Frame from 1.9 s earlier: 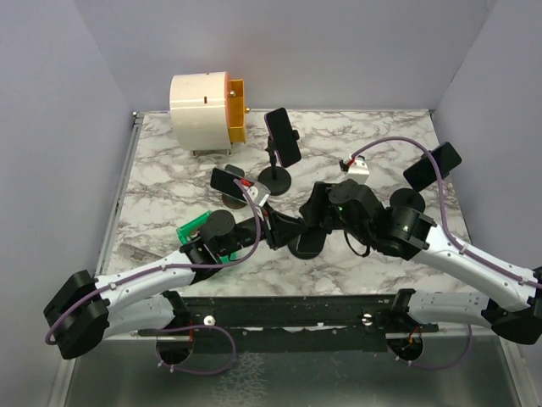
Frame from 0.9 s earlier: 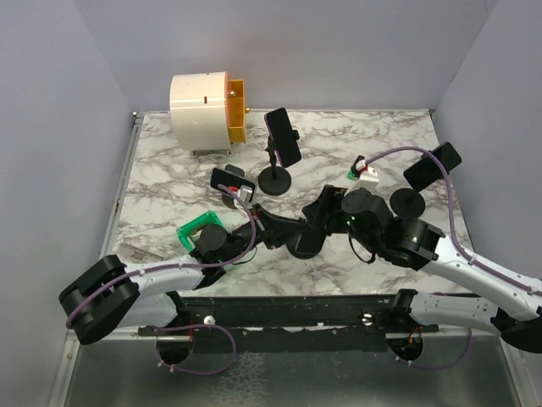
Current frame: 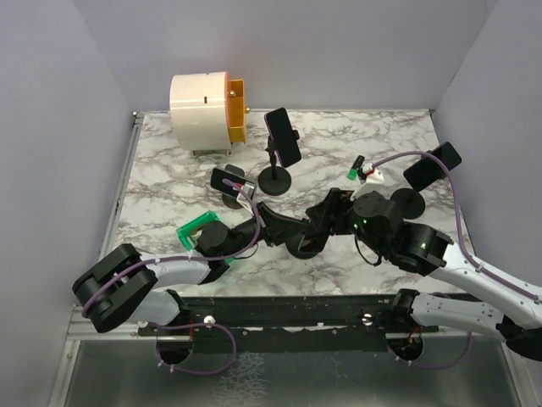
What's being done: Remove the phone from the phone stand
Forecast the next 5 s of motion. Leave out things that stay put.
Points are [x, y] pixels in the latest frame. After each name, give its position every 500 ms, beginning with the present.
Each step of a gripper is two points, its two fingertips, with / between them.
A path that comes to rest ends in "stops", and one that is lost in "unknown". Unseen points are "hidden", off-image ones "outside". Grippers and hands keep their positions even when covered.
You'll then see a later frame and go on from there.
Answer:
black phone: [314, 231] [311, 239] [307, 237] [299, 226] [290, 215] [286, 209] [281, 202] [278, 198] [271, 199] [262, 214] [264, 233]
robot's left gripper: [305, 220]/[306, 222] [297, 202]/[299, 203] [298, 205]/[303, 207] [272, 193]/[284, 205] [265, 187]/[282, 210] [268, 197]/[281, 212] [269, 200]/[278, 209] [275, 202]/[276, 203] [268, 204]/[269, 205] [257, 222]/[257, 223] [263, 241]/[264, 241]
robot's right gripper: [308, 211]/[330, 212] [300, 225]/[319, 221] [299, 225]/[317, 216] [303, 209]/[320, 196] [279, 198]/[300, 189] [274, 189]/[297, 183] [269, 183]/[293, 181] [267, 182]/[292, 181] [265, 188]/[294, 183] [309, 207]/[334, 196] [314, 216]/[340, 205]

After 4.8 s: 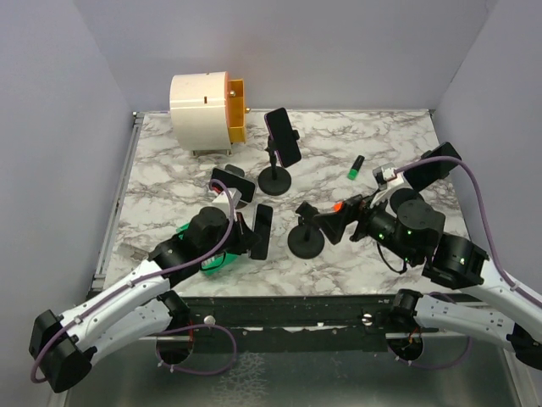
black phone: [262, 231] [267, 236] [271, 239] [274, 241] stops
black round-base phone stand: [306, 231] [306, 231] [306, 231] [306, 231] [306, 231] [306, 231] [306, 231] [306, 231] [306, 231] [312, 233] [338, 233]
robot's left gripper: [260, 238]/[260, 238] [266, 244]/[266, 244] [271, 243]/[271, 243] [272, 244]/[274, 243] [264, 244]/[274, 243] [259, 229]/[273, 229] [237, 191]/[258, 197] [230, 194]/[251, 201] stops
robot's right gripper: [315, 216]/[341, 204] [314, 216]/[340, 205] [315, 216]/[340, 205] [316, 215]/[342, 205] [318, 214]/[343, 204] [318, 213]/[344, 203] [311, 219]/[336, 213] [314, 213]/[334, 209] [310, 217]/[325, 214] [314, 217]/[322, 216] [329, 199]/[337, 197]

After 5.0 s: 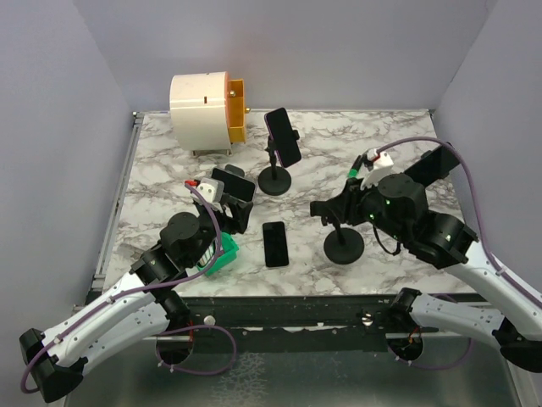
black round-base phone stand: [338, 233] [336, 210] [336, 177] [329, 147] [327, 138] stops
robot's left gripper: [230, 194]/[252, 202] [230, 195]/[252, 202] [229, 195]/[250, 202] [229, 195]/[250, 202] [229, 195]/[250, 202] [228, 194]/[249, 201] [228, 194]/[249, 200] [227, 193]/[248, 199] [226, 193]/[250, 201] [233, 179]/[262, 181] [243, 131]/[266, 129]
robot's right gripper: [329, 200]/[337, 198] [328, 181]/[336, 179] [342, 142]/[350, 143] [337, 112]/[345, 114] [330, 99]/[337, 101] [330, 102]/[337, 104] [323, 98]/[346, 105] [346, 61]/[375, 72] [303, 127]/[333, 123] [321, 179]/[348, 176] [321, 193]/[346, 185]

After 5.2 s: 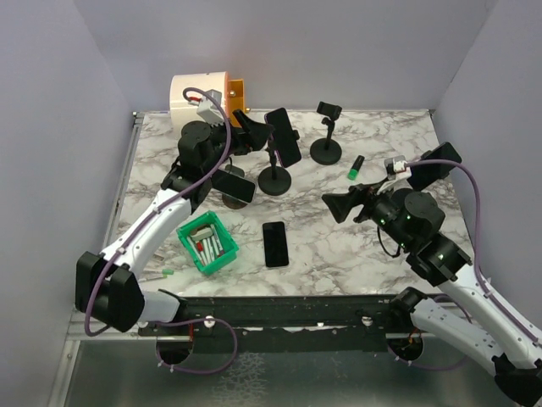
purple-edged phone: [283, 137] [283, 137] [283, 137] [284, 138] [286, 137] [294, 140] [320, 182] [324, 195] [326, 197] [328, 200] [326, 202]
black round-base phone stand: [277, 163] [277, 163] [277, 163] [278, 163] [284, 166] [295, 172] [316, 213] [317, 221] stops
robot's left gripper: [253, 128]/[272, 125] [269, 121]/[280, 120] [276, 123]/[281, 123] [279, 121]/[279, 121] [280, 119]/[280, 118] [287, 119]/[288, 119] [318, 162]/[319, 162] [325, 176]/[326, 176] [328, 179]/[328, 179] [327, 180]/[328, 180] [322, 178]/[325, 180]
robot's right gripper: [324, 195]/[348, 187] [327, 201]/[352, 192] [331, 204]/[356, 194] [333, 202]/[359, 193] [340, 202]/[368, 192] [352, 199]/[381, 189] [358, 201]/[388, 186] [357, 204]/[386, 191] [357, 202]/[386, 190] [350, 207]/[377, 195] [351, 206]/[378, 193]

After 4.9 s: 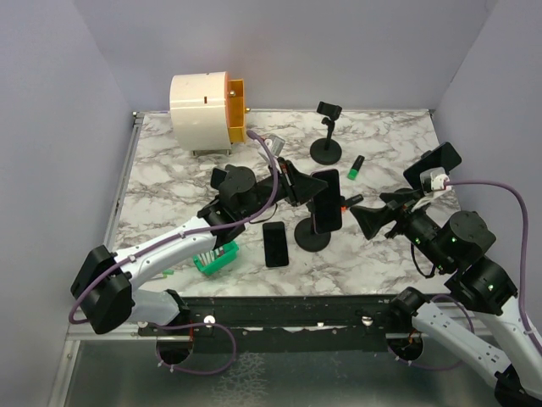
robot's left gripper: [323, 179]/[326, 181] [319, 175]/[326, 179] [288, 160]/[309, 169] [247, 157]/[275, 156] [239, 164]/[269, 166] [244, 168]/[274, 175] [244, 168]/[274, 175] [243, 168]/[272, 174] [243, 168]/[272, 174] [243, 168]/[272, 174] [256, 180]/[280, 191]
robot's right gripper: [351, 206]/[378, 193] [351, 206]/[378, 193] [355, 191]/[384, 180] [347, 165]/[379, 162] [321, 175]/[350, 163] [315, 192]/[345, 178] [311, 192]/[343, 182] [307, 193]/[341, 185] [309, 192]/[343, 185] [310, 194]/[337, 188] [310, 193]/[337, 186]

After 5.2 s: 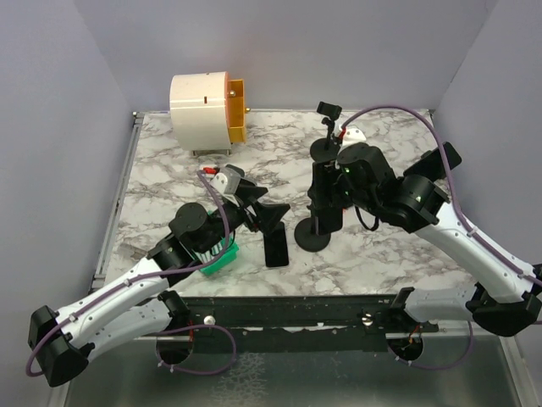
robot's left gripper: [268, 189]/[289, 204] [288, 199]/[304, 215] [308, 198]/[322, 215] [312, 199]/[320, 207] [315, 198]/[322, 205] [314, 202]/[318, 206] [309, 202]/[313, 205] [309, 205]/[313, 207] [311, 202]/[314, 204] [308, 197]/[311, 199] [301, 196]/[314, 204]

